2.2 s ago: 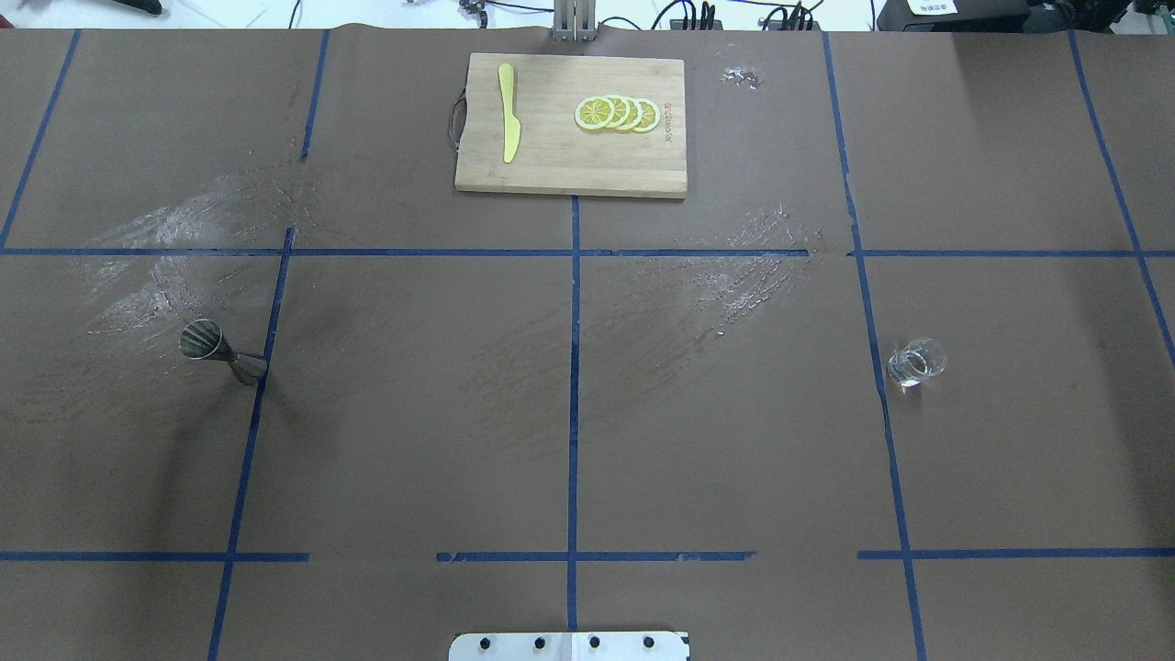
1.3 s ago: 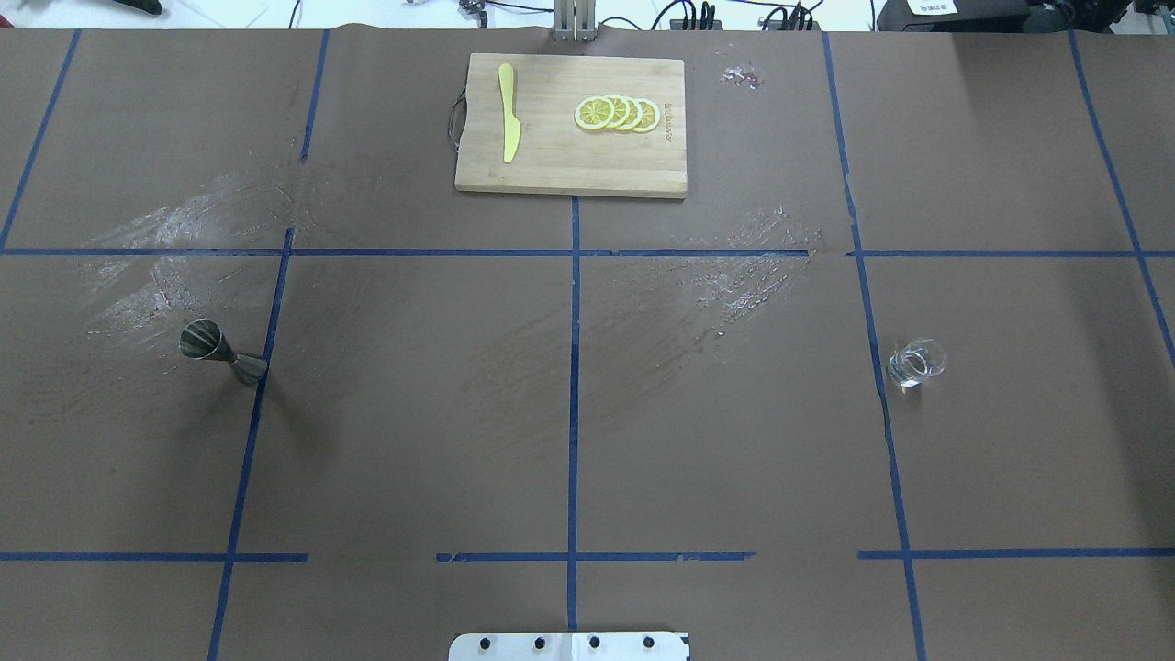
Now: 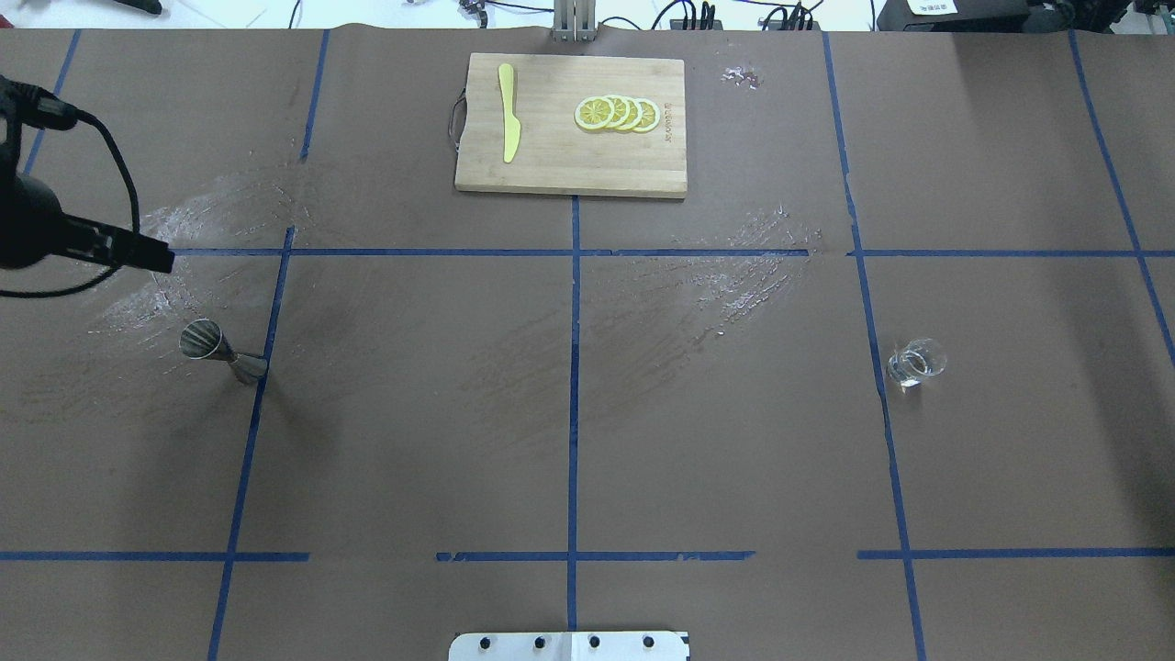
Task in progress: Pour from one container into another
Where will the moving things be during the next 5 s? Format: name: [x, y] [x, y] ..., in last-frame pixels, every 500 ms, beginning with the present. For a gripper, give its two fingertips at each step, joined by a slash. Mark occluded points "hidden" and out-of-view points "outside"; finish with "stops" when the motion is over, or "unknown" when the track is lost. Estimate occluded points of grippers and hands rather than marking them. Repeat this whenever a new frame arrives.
robot's left gripper: [107, 311]/[193, 319] [161, 476]/[247, 459] [184, 463]/[256, 441] [182, 417]/[252, 397] [185, 383]/[256, 366] [183, 364]/[252, 349] [192, 347]/[259, 333] [199, 336]/[257, 324] [199, 332]/[253, 322] [202, 334]/[250, 325] [212, 335]/[247, 328]
robot's right gripper: outside outside outside [1150, 231]/outside [1123, 271]/outside [1119, 315]/outside [1102, 346]/outside [1092, 360]/outside stops

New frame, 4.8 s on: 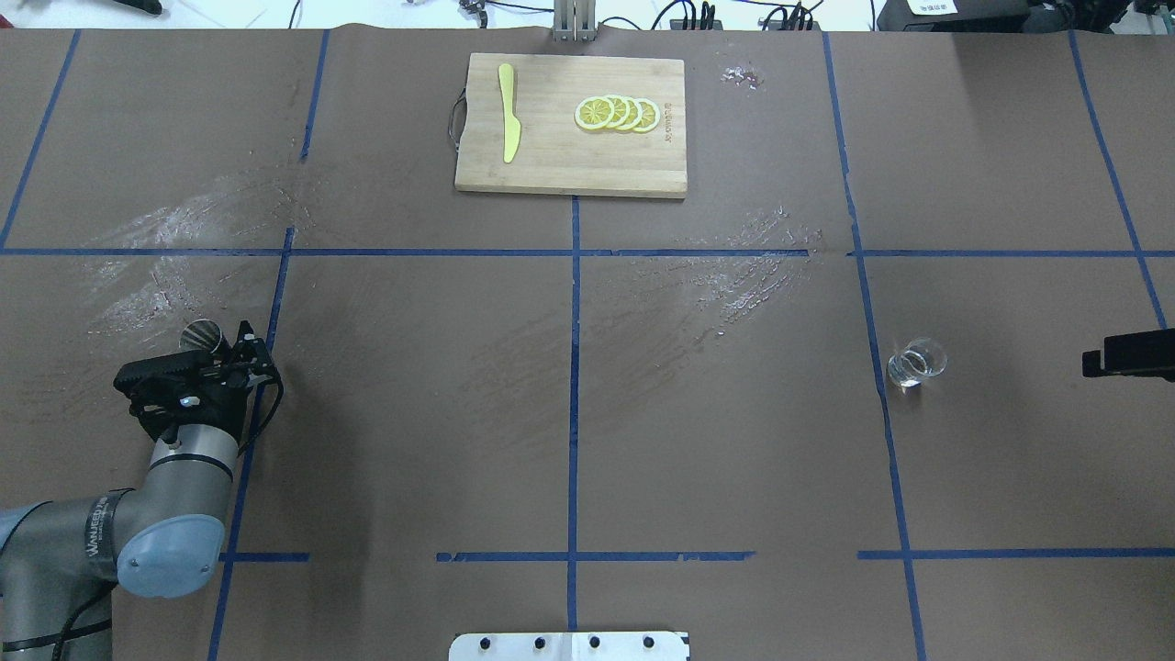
steel jigger: [222, 353] [227, 329] [231, 298] [228, 277] [235, 272] [249, 278] [258, 283] stops
robot's left gripper: [206, 335]/[251, 327] [229, 324]/[245, 321] [244, 292]/[261, 290] [246, 270]/[262, 268] [255, 264]/[272, 263] [270, 267]/[287, 268] [268, 274]/[285, 275] stops
robot's right gripper: [1086, 365]/[1173, 376] [1086, 361]/[1173, 372] [1046, 363]/[1135, 371] [964, 384]/[1049, 388] [941, 364]/[1014, 365] [930, 357]/[1002, 352] [901, 355]/[970, 350] [885, 360]/[953, 354] [868, 362]/[934, 356] stops

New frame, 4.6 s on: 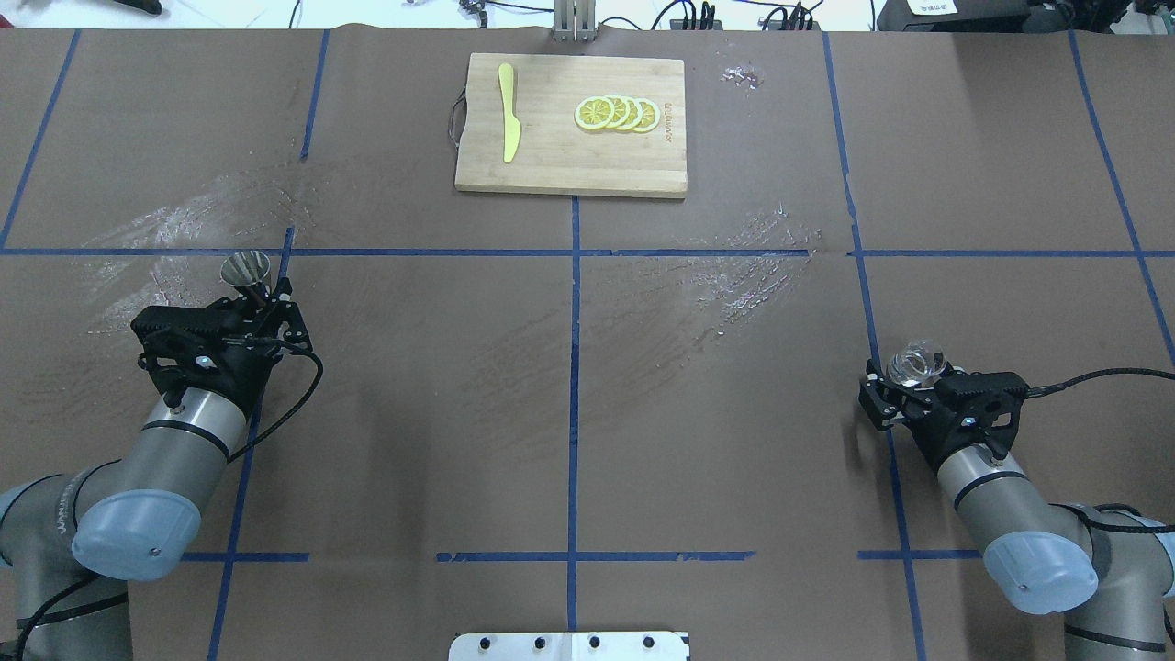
steel jigger: [261, 288] [261, 288] [261, 288] [273, 286] [301, 281] [346, 278] [508, 308] [545, 320] [583, 322] [612, 323] [621, 323]
small clear glass beaker: [916, 364] [912, 364] [909, 364] [907, 352] [904, 333] [889, 323] [802, 296] [765, 286] [741, 276] [718, 265] [713, 263]
robot's left gripper: [269, 281]/[286, 283] [269, 281]/[285, 283] [269, 282]/[286, 283] [273, 281]/[289, 282] [311, 272]/[327, 274] [448, 277]/[464, 282] [524, 307]/[539, 316] [550, 318]/[564, 327] [585, 320]/[598, 328] [619, 321]/[632, 330] [634, 322]/[647, 331]
robot's right gripper: [869, 361]/[930, 356] [864, 360]/[923, 354] [866, 355]/[915, 350] [873, 349]/[909, 345] [867, 326]/[904, 318] [820, 303]/[857, 291] [761, 293]/[797, 273] [732, 295]/[766, 269] [712, 288]/[745, 257] [694, 274]/[725, 241] [692, 269]/[721, 233]

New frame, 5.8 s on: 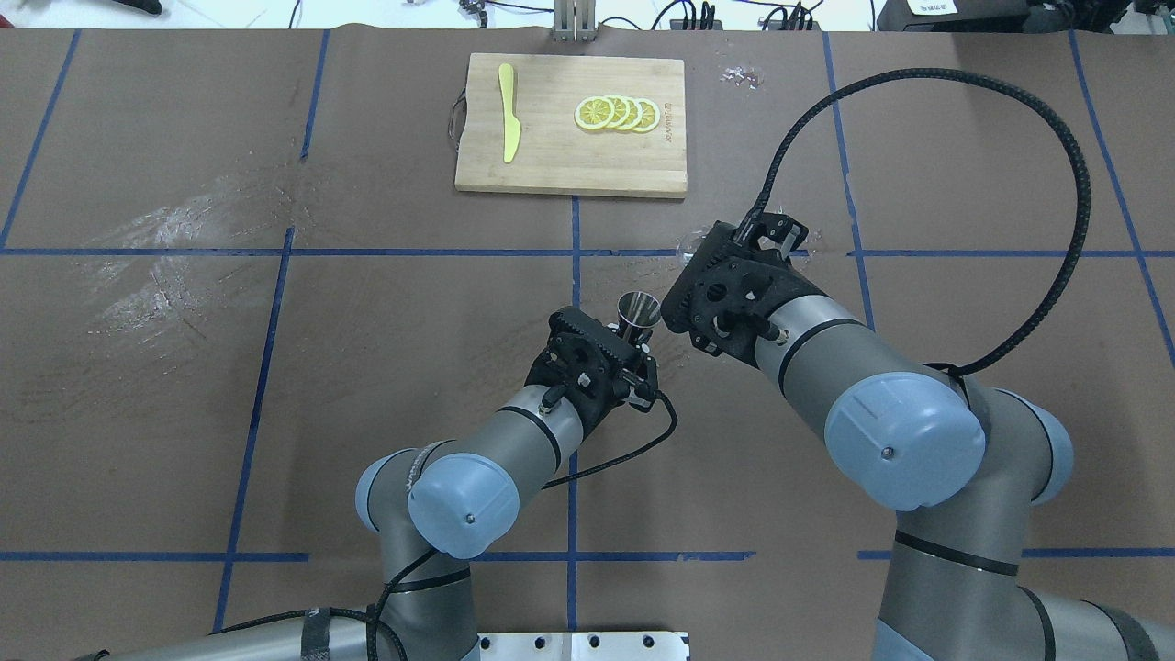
small clear glass beaker: [705, 259] [698, 267] [689, 275] [684, 277] [678, 277] [671, 277] [673, 272] [675, 262] [677, 254] stops
robot's right gripper: [690, 267]/[716, 229] [686, 276]/[711, 237] [678, 281]/[702, 242] [684, 279]/[704, 240] [673, 278]/[691, 238] [659, 277]/[673, 236] [667, 270]/[680, 230] [675, 261]/[688, 221] [680, 254]/[690, 215] stops

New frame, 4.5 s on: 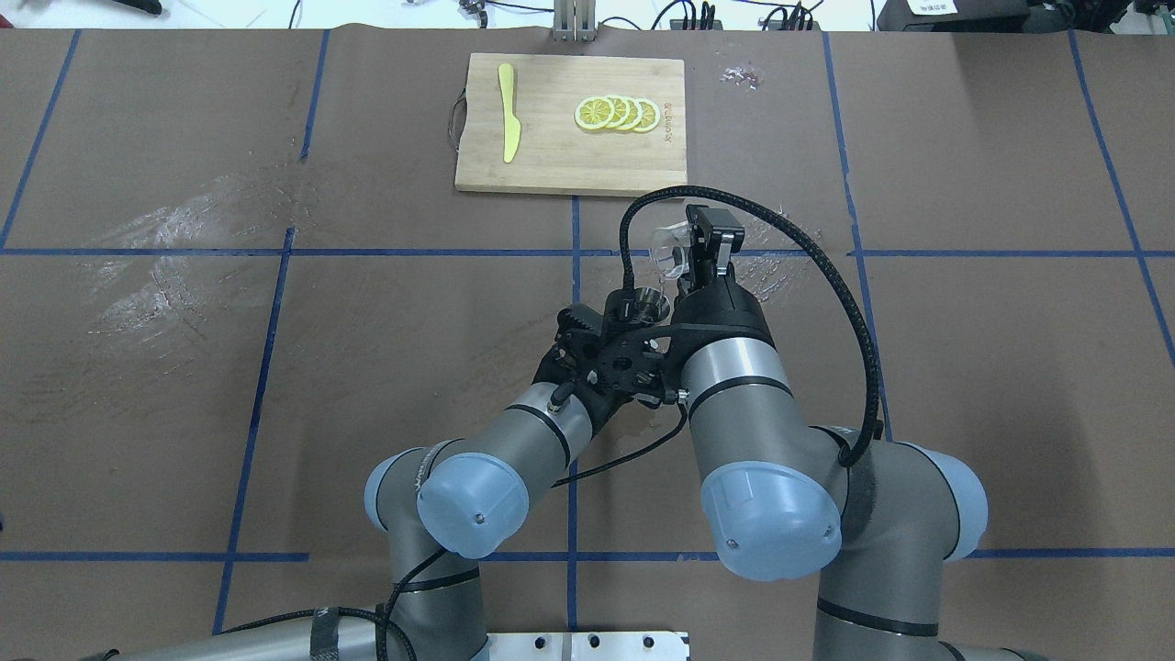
steel jigger: [641, 321] [641, 321] [641, 321] hidden hidden [633, 321] [599, 318] [496, 256] [357, 244] [224, 247] [169, 256]
small clear glass beaker: [678, 252] [677, 249] [674, 246] [674, 231] [679, 212] [726, 190] [786, 177] [898, 210] [967, 218] [993, 235] [999, 241]
robot's left gripper: [644, 319]/[658, 328] [645, 318]/[658, 327] [645, 319]/[659, 328] [645, 319]/[658, 328] [644, 320]/[657, 329] [639, 320]/[652, 329] [597, 306]/[611, 315] [513, 252]/[527, 259] [376, 236]/[390, 240] [241, 235]/[256, 236] [178, 253]/[194, 251]
robot's right gripper: [683, 249]/[692, 209] [683, 247]/[691, 208] [678, 243]/[687, 203] [666, 233]/[683, 193] [676, 215]/[704, 178] [708, 192]/[750, 165] [787, 184]/[833, 165] [867, 215]/[913, 208] [926, 221]/[972, 220] [952, 239]/[994, 239] [954, 241]/[996, 242]

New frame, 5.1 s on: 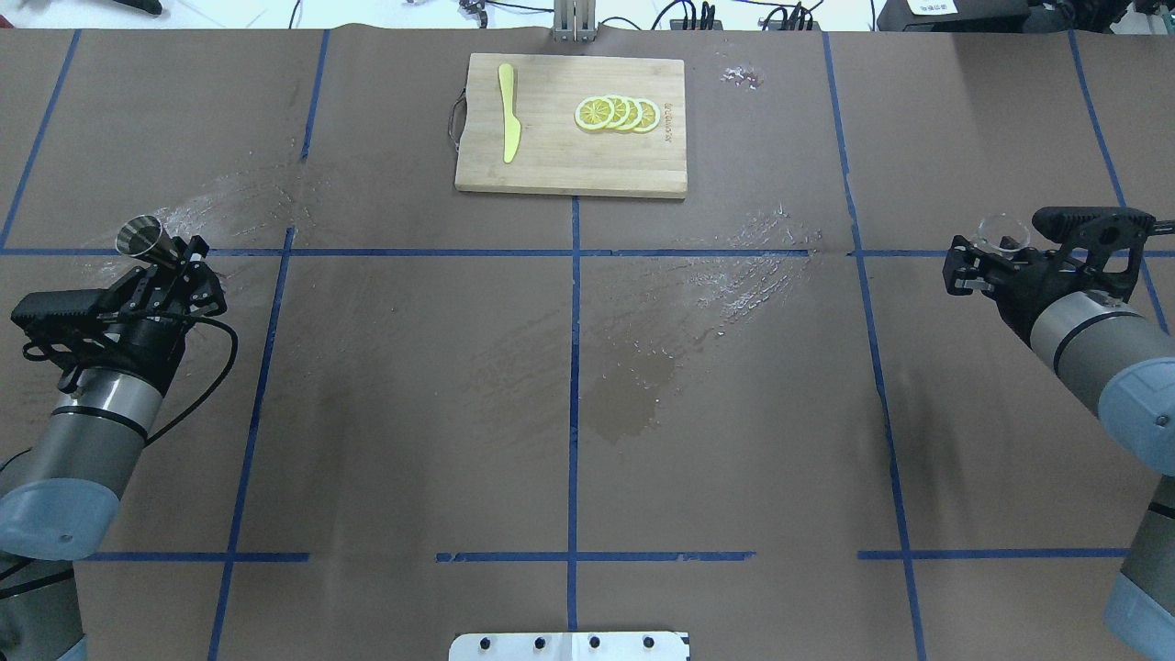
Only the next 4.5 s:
steel jigger: [165, 257] [178, 297] [191, 336] [200, 353] [214, 358] stops
small clear glass beaker: [999, 241] [990, 248] [981, 256] [974, 266] [970, 277] [967, 278] [962, 284] [959, 287] [955, 297] [947, 316]
robot's left gripper: [179, 259]/[195, 258] [191, 308]/[207, 308] [204, 328]/[219, 328] [213, 335]/[228, 335] [225, 339]/[240, 339] [226, 341]/[242, 341] [224, 344]/[249, 344] [211, 349]/[264, 350] [178, 364]/[248, 371] [184, 394]/[251, 406]
robot's right gripper: [954, 241]/[996, 243] [951, 243]/[993, 246] [939, 254]/[980, 255] [933, 261]/[975, 262] [931, 270]/[973, 270] [928, 275]/[970, 275] [925, 278]/[966, 278] [924, 279]/[965, 279] [923, 283]/[964, 283] [917, 306]/[957, 308]

